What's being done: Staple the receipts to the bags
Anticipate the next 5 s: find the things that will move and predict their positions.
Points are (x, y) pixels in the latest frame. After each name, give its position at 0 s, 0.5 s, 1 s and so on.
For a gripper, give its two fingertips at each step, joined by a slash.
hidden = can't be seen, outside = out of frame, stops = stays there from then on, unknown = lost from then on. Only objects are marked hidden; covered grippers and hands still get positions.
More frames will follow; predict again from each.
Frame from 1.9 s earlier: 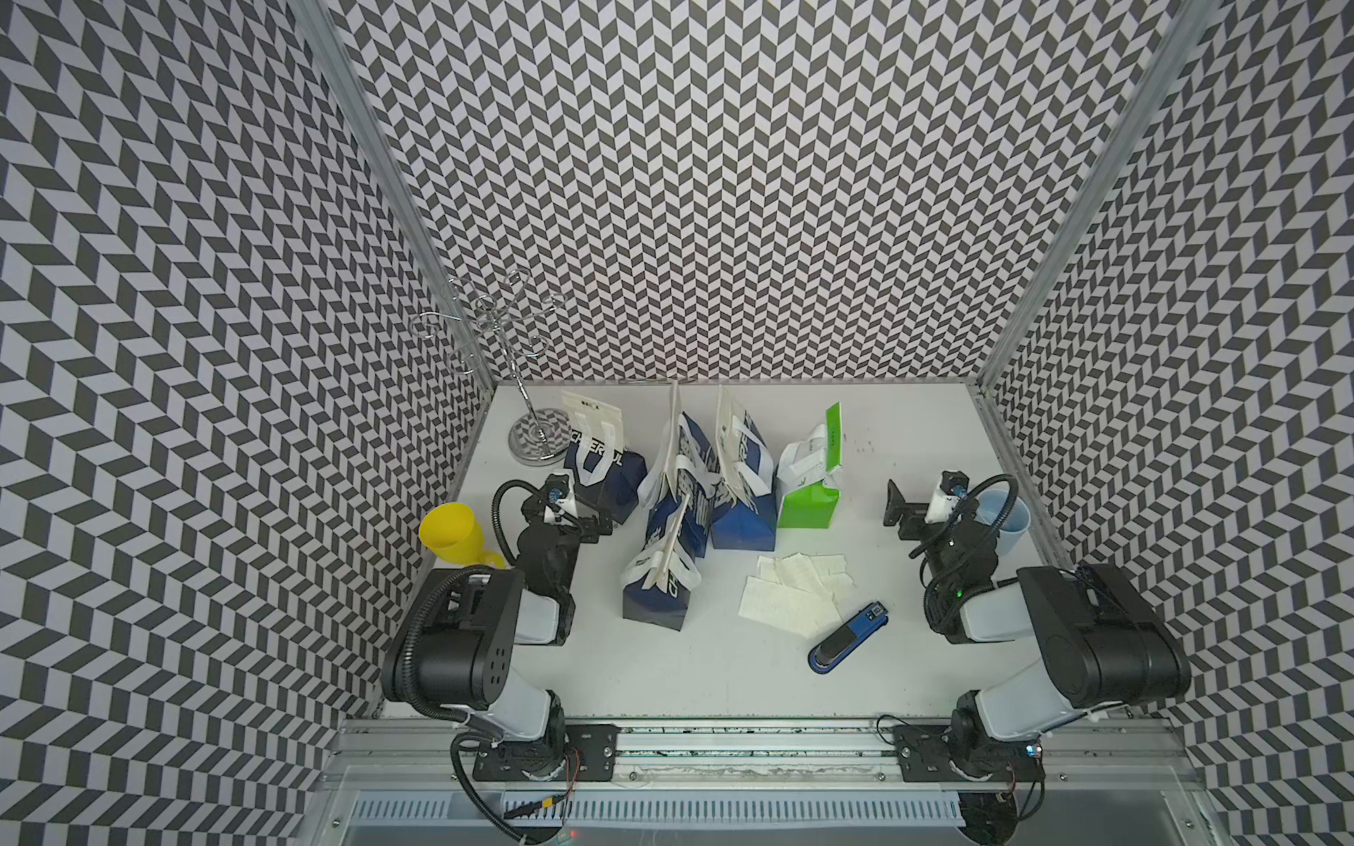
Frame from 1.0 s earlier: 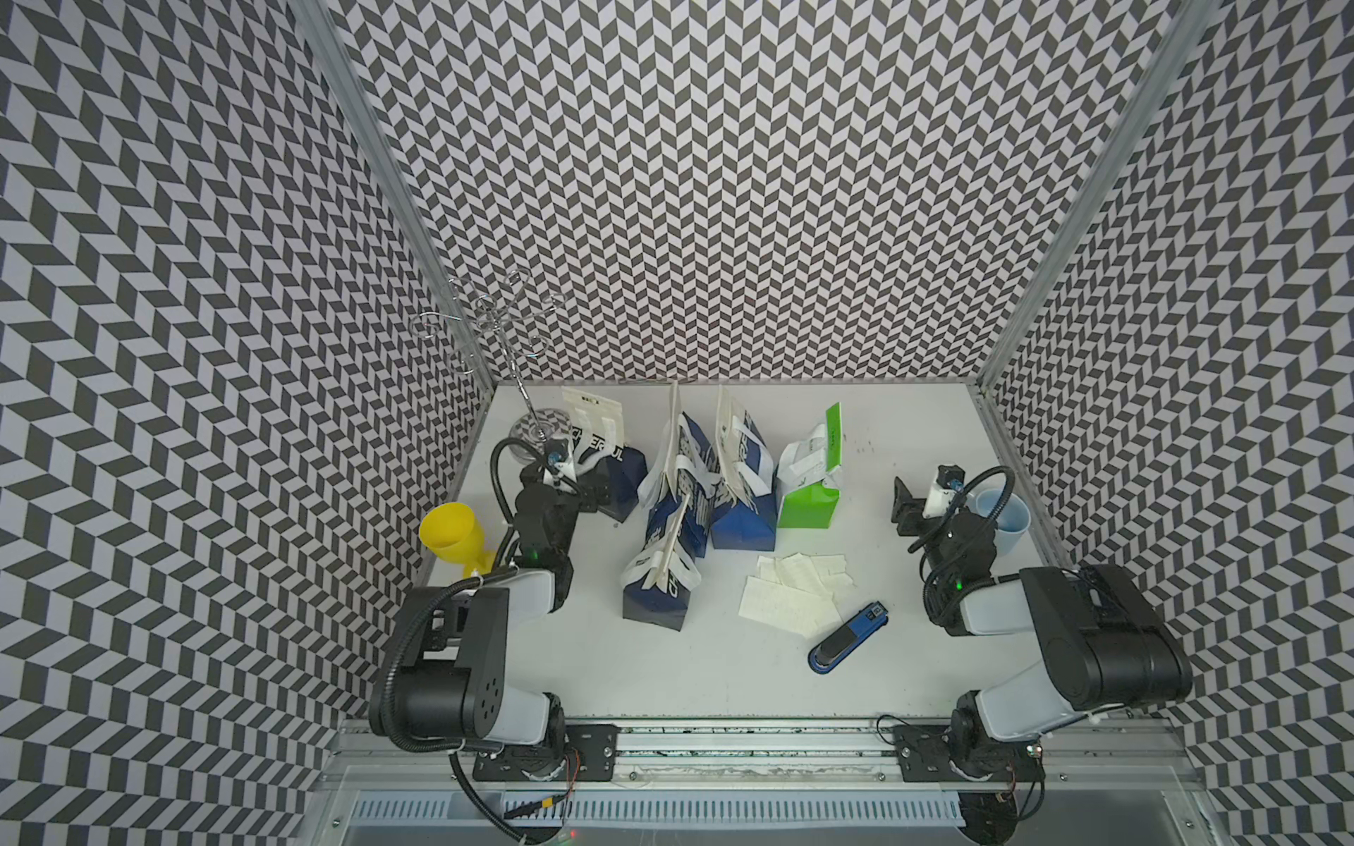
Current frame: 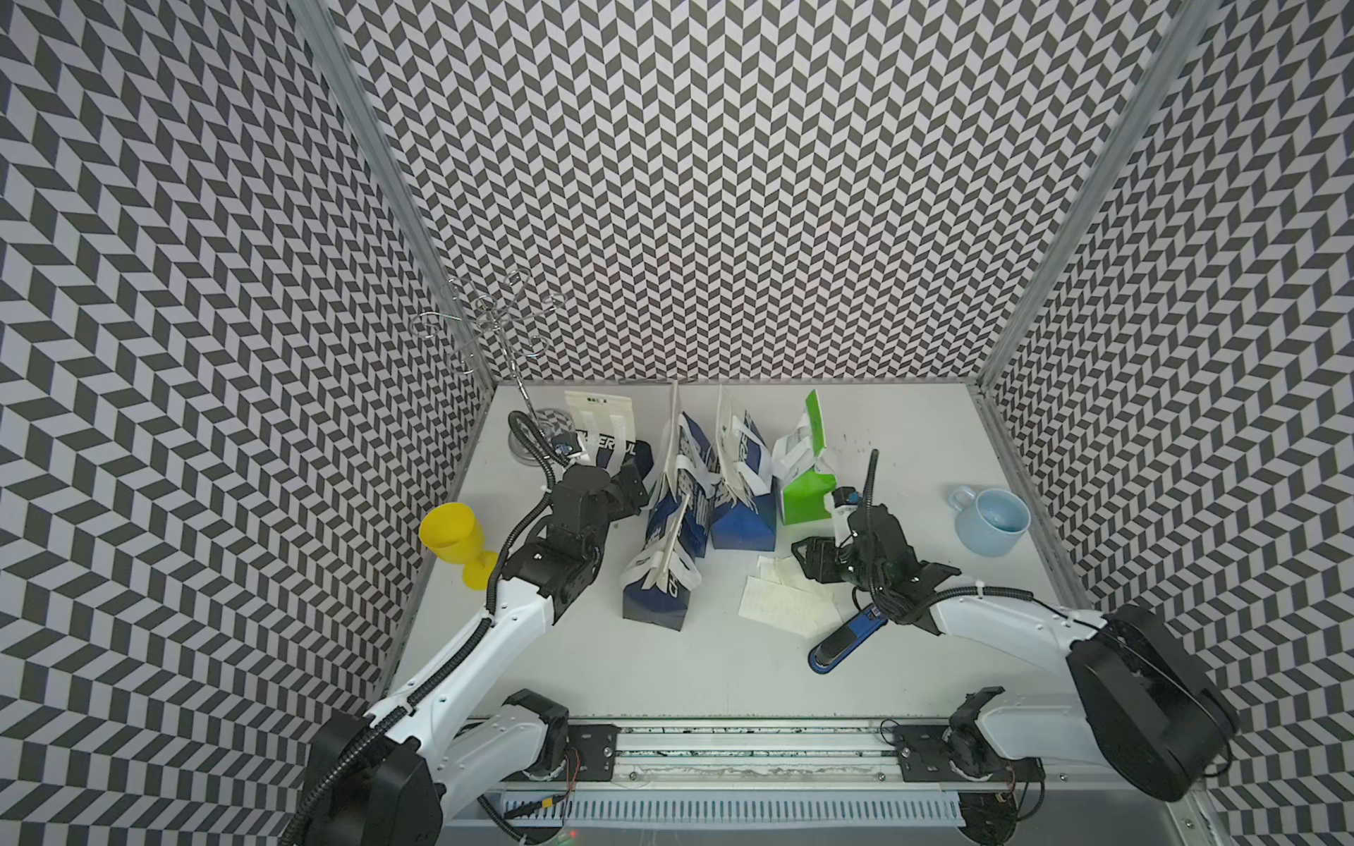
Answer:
white paper receipt: (804, 577) (804, 577) (804, 577) (800, 583) (795, 587) (798, 571) (785, 554) (767, 539) (748, 523) (740, 510) (738, 516)
robot's left gripper: (578, 480)/(631, 464) (585, 472)/(638, 458) (585, 473)/(639, 459) (591, 473)/(645, 461) (593, 468)/(647, 456) (599, 442)/(649, 435) (629, 391)/(677, 406) (684, 424)/(717, 466) (713, 450)/(728, 493) (723, 480)/(723, 481) (722, 484)/(723, 485)
robot's right gripper: (793, 546)/(819, 544) (775, 559)/(807, 552) (781, 567)/(813, 560) (779, 574)/(810, 565) (787, 578)/(799, 574) (796, 554)/(796, 554) (798, 499)/(798, 499) (776, 486)/(776, 485) (751, 488)/(751, 487) (743, 481)/(743, 480) (743, 502)/(746, 481)

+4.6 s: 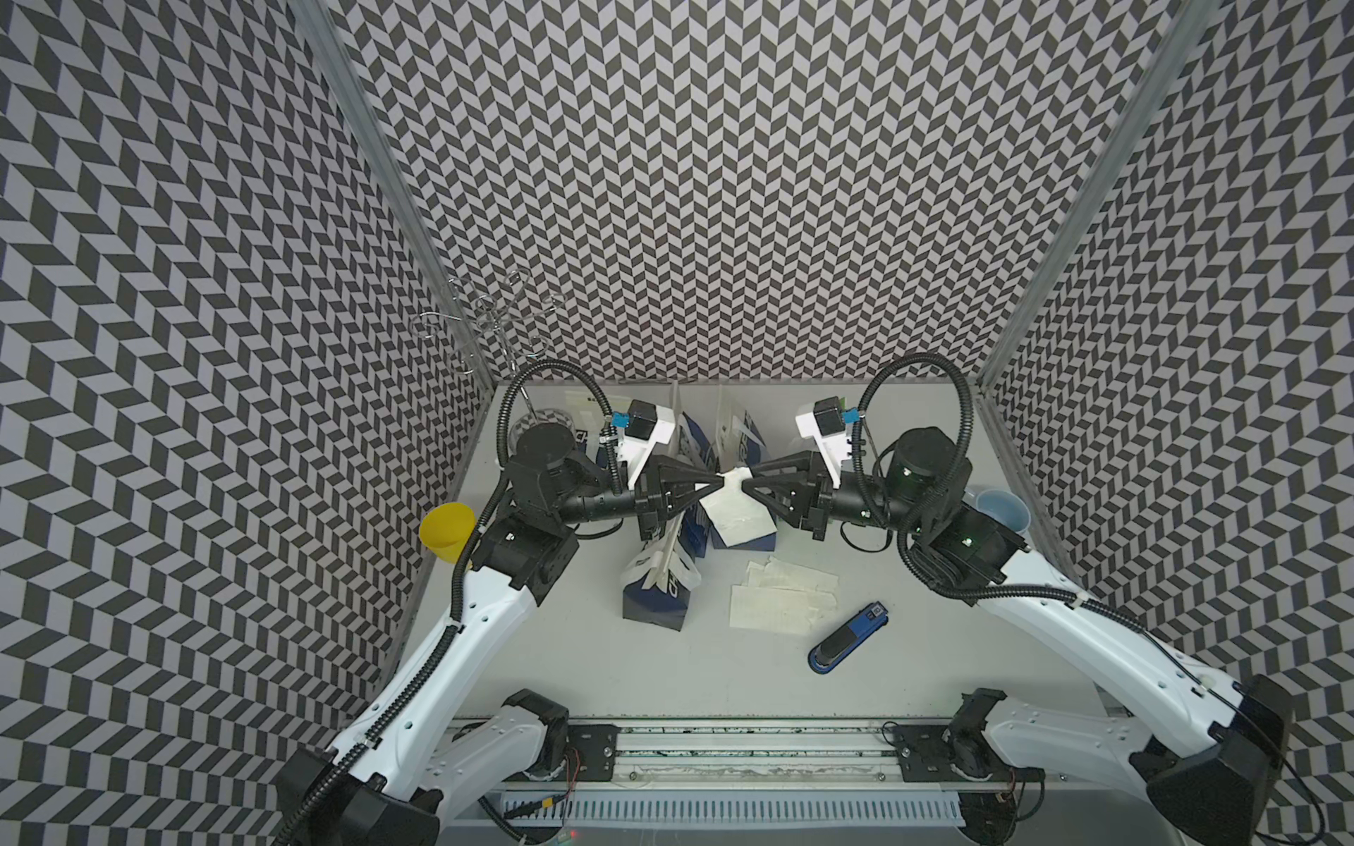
white paper receipt: (738, 508) (738, 518) (744, 517) (750, 515) (753, 516) (751, 529) (750, 544) (742, 538) (739, 534) (733, 535) (726, 537)
navy bag with white handles: (662, 580) (662, 580) (662, 580) (662, 580) (662, 580) (670, 579) (700, 568) stops
robot's left gripper: (723, 480)/(723, 480) (722, 486)/(722, 487) (714, 468)/(723, 500) (678, 491)/(708, 512) (670, 530)/(698, 544) (670, 544)/(681, 547) (714, 538)/(715, 539) (695, 518)/(711, 533) (690, 521)/(715, 543) (690, 523)/(711, 541) (704, 529)/(705, 530)
robot's right gripper: (741, 485)/(745, 474) (741, 504)/(745, 483) (738, 495)/(738, 495) (752, 480)/(752, 480) (752, 489)/(752, 489) (751, 497)/(751, 497) (749, 522)/(749, 522) (740, 505)/(740, 504) (735, 505)/(735, 505) (721, 525)/(722, 525) (720, 514)/(720, 514)

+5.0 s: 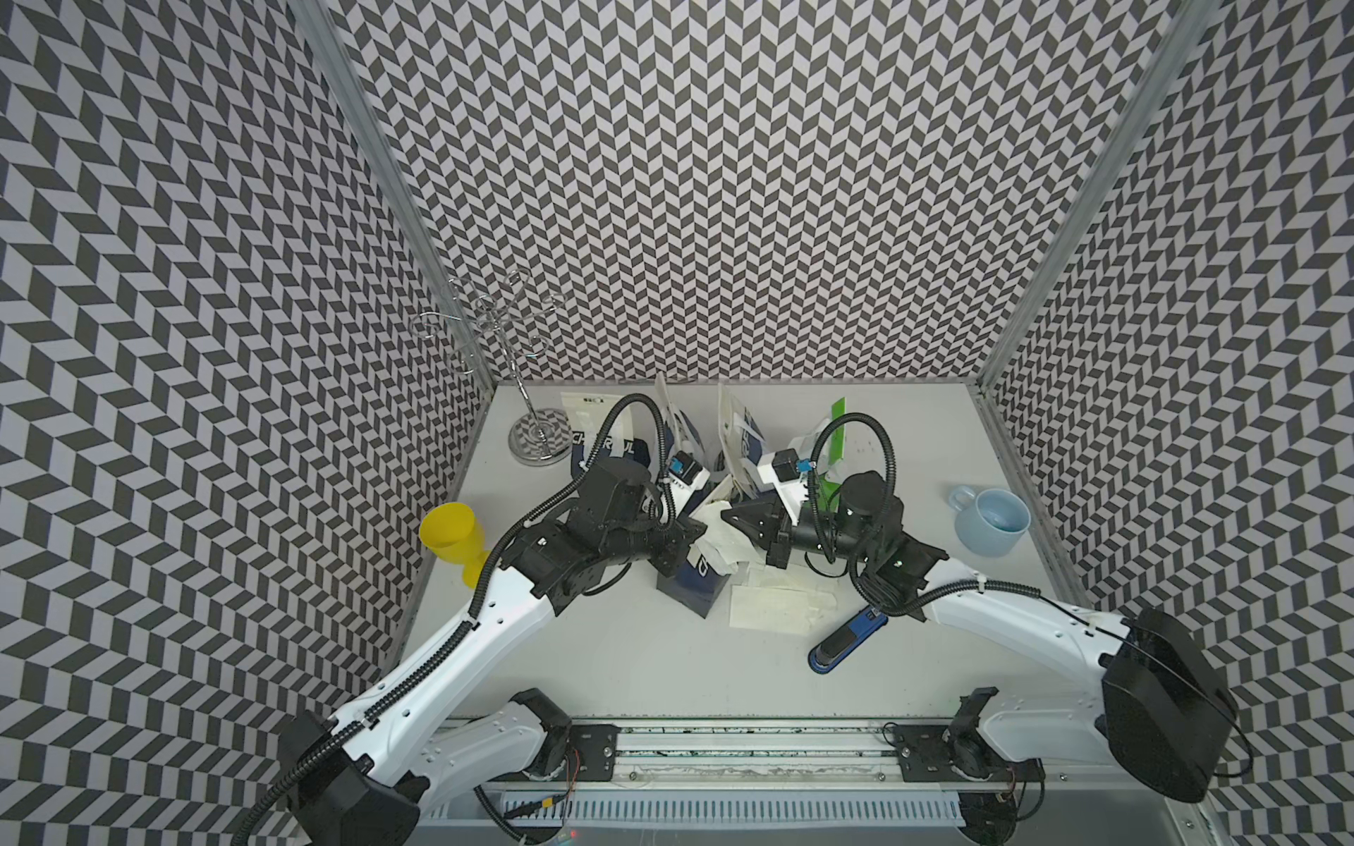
blue stapler: (848, 637) (848, 637) (852, 642) (857, 651) (857, 651) (859, 621) (862, 584) stops
robot's right gripper: (720, 514)/(720, 514) (759, 495)/(790, 486) (821, 586)/(864, 588) (842, 606)/(885, 616) (849, 661)/(888, 674) (832, 599)/(868, 610) (840, 556)/(874, 575) (846, 539)/(877, 563) (863, 544)/(899, 563) (856, 534)/(893, 549) (831, 539)/(867, 551)

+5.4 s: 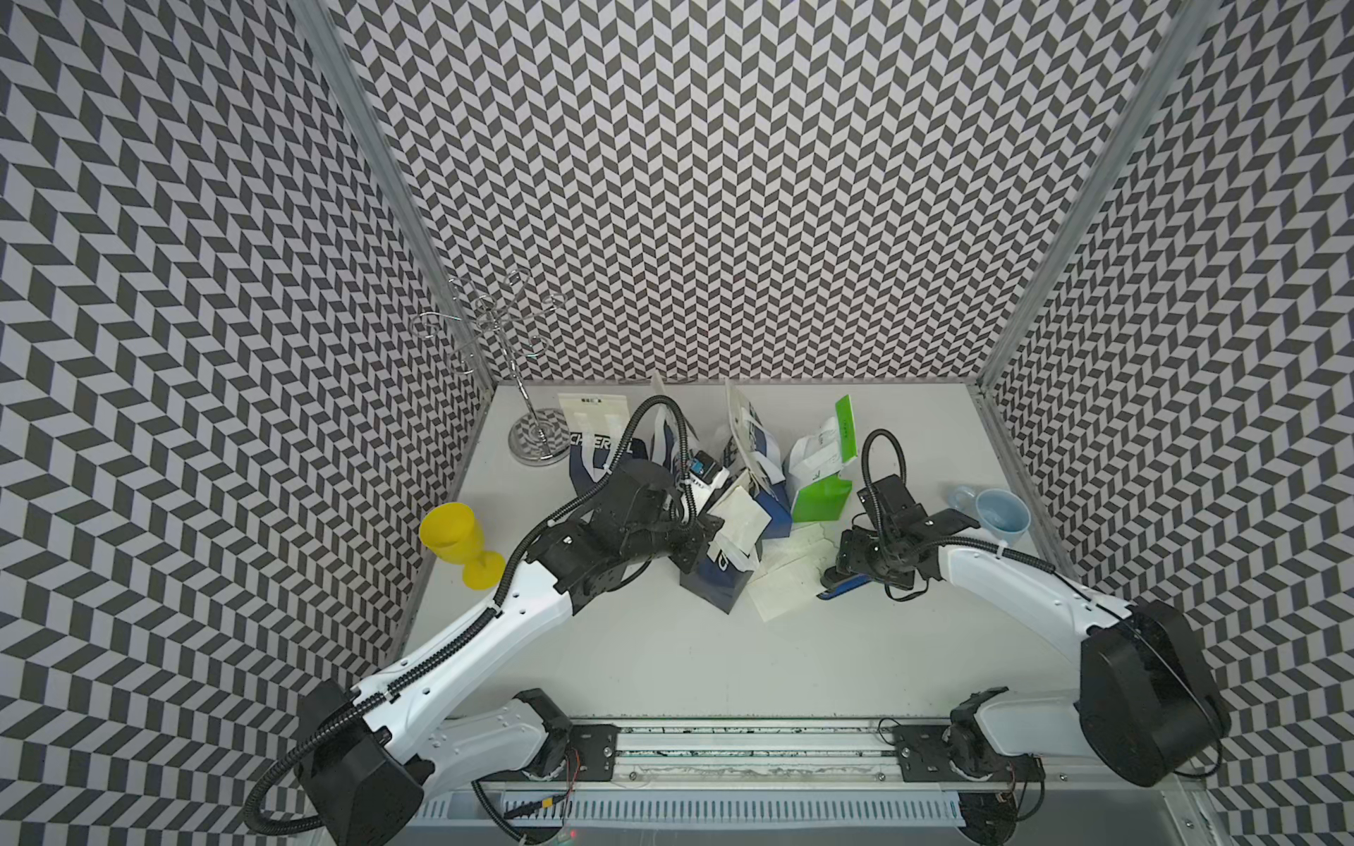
blue stapler: (859, 577) (861, 586) (864, 594) (858, 567) (813, 434) (752, 439) (739, 447) (744, 449) (748, 448) (751, 445) (761, 446)
pile of white receipts: (791, 575) (791, 576) (791, 577) (791, 581) (791, 596) stops
navy bag with white handles: (721, 558) (722, 559) (723, 560) (724, 563) (725, 572) (732, 576) (738, 577) stops
green and white bag: (821, 467) (821, 467) (821, 467) (819, 465) (807, 450) (795, 429) stops
robot's right gripper: (838, 560)/(877, 570) (856, 599)/(897, 608) (856, 580)/(874, 584) (852, 568)/(864, 571) (801, 422)/(809, 423) (746, 438)/(753, 437) (729, 452)/(737, 451) (734, 456)/(743, 455) (738, 452)/(748, 450) (740, 447)/(749, 445) (752, 450)/(763, 447)

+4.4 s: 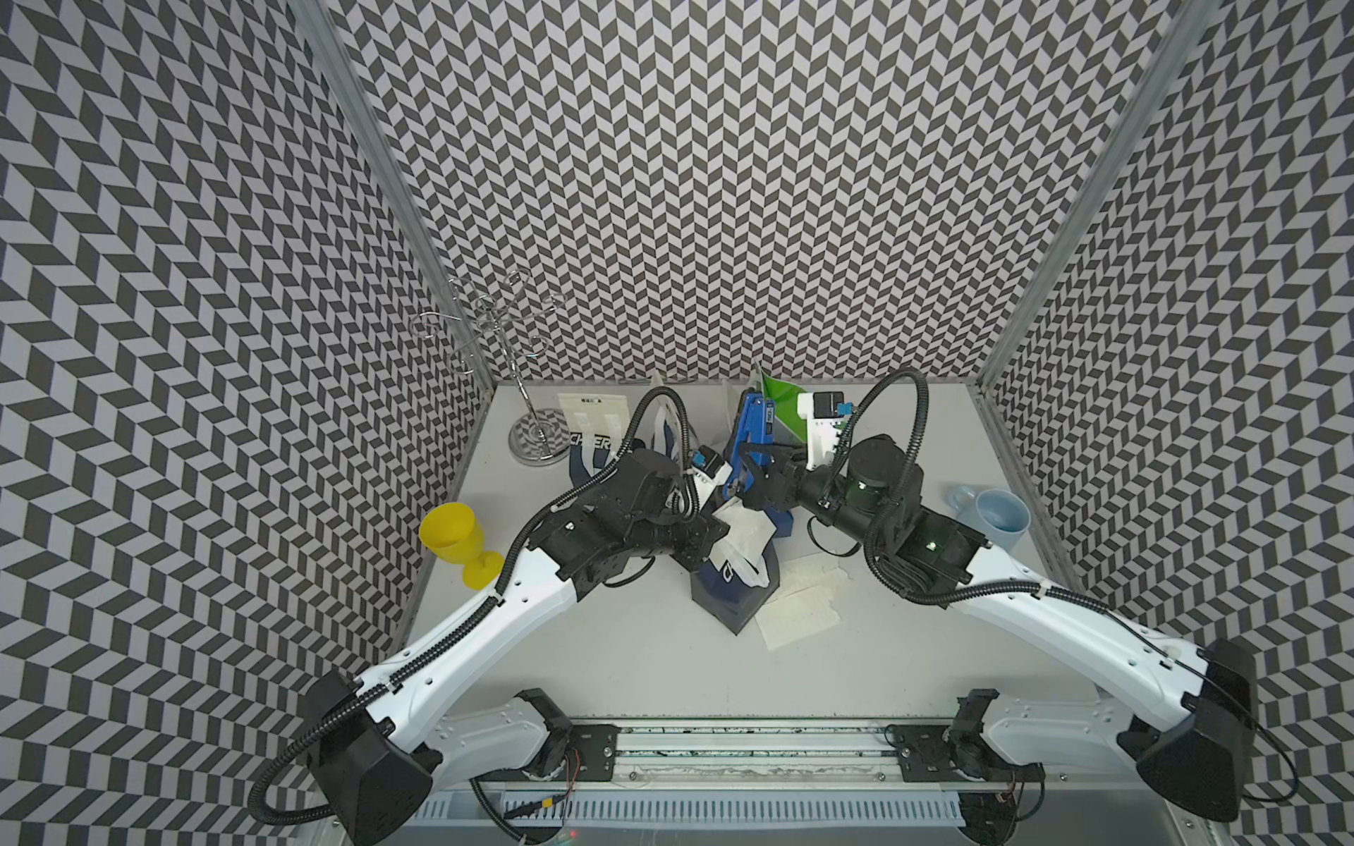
blue stapler: (749, 444) (759, 446) (767, 442) (774, 438) (773, 438) (767, 440) (764, 440) (765, 441) (768, 443) stops
white paper receipt: (741, 535) (742, 533) (752, 530) (760, 527) (762, 527) stops
navy bag with white handles: (736, 573) (742, 573) (757, 575) (771, 578) (775, 580) (779, 584) (779, 586) (779, 589) (777, 586) (774, 575) (787, 573)

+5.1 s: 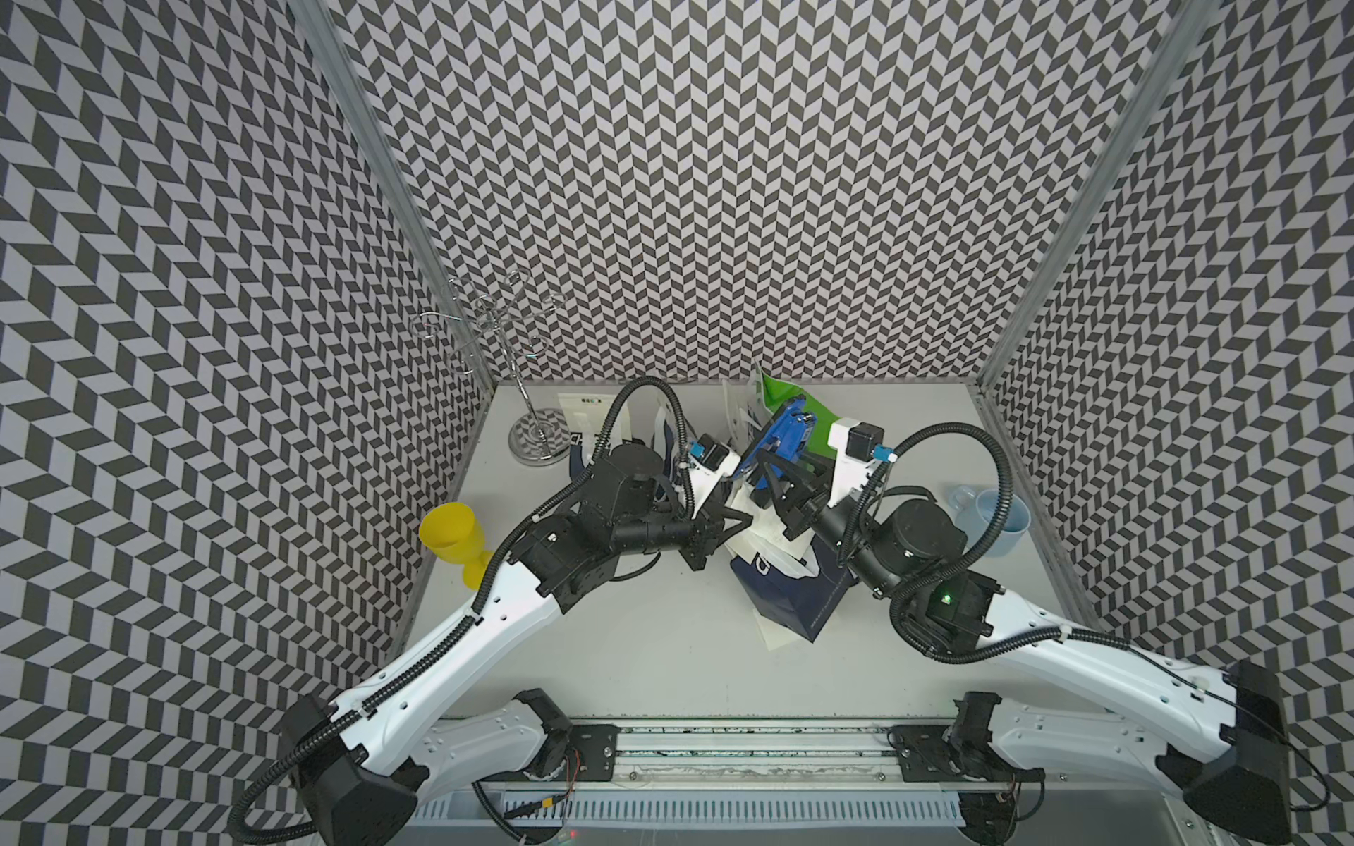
blue stapler: (779, 444) (776, 446) (775, 454) (763, 462) (752, 482) (747, 511) (749, 540) (749, 571) (745, 577) (737, 513) (736, 491)
white paper receipt: (772, 533) (774, 533) (761, 528) (751, 529) (748, 535) (747, 541) (747, 564) (743, 596) (739, 595) (742, 534) (746, 514)
navy bag with white handles: (789, 573) (787, 571) (776, 557) (767, 555) (760, 556) (754, 556) (749, 574) (743, 603) (737, 600) (745, 547) (751, 539)
robot's left gripper: (750, 519)/(751, 521) (752, 518)/(754, 519) (744, 505)/(745, 506) (740, 506)/(741, 507) (731, 516)/(733, 517) (725, 523)/(726, 525) (726, 547)/(727, 550) (726, 576)/(727, 578) (725, 581)/(725, 583) (716, 514)/(718, 516) (726, 503)/(727, 505)
robot's right gripper: (759, 453)/(770, 446) (759, 458)/(770, 451) (761, 470)/(773, 464) (748, 478)/(760, 471) (735, 498)/(751, 486) (741, 523)/(768, 490) (767, 553)/(795, 491) (739, 610)/(744, 548) (731, 607)/(733, 574) (759, 520)/(791, 478) (740, 523)/(757, 499)

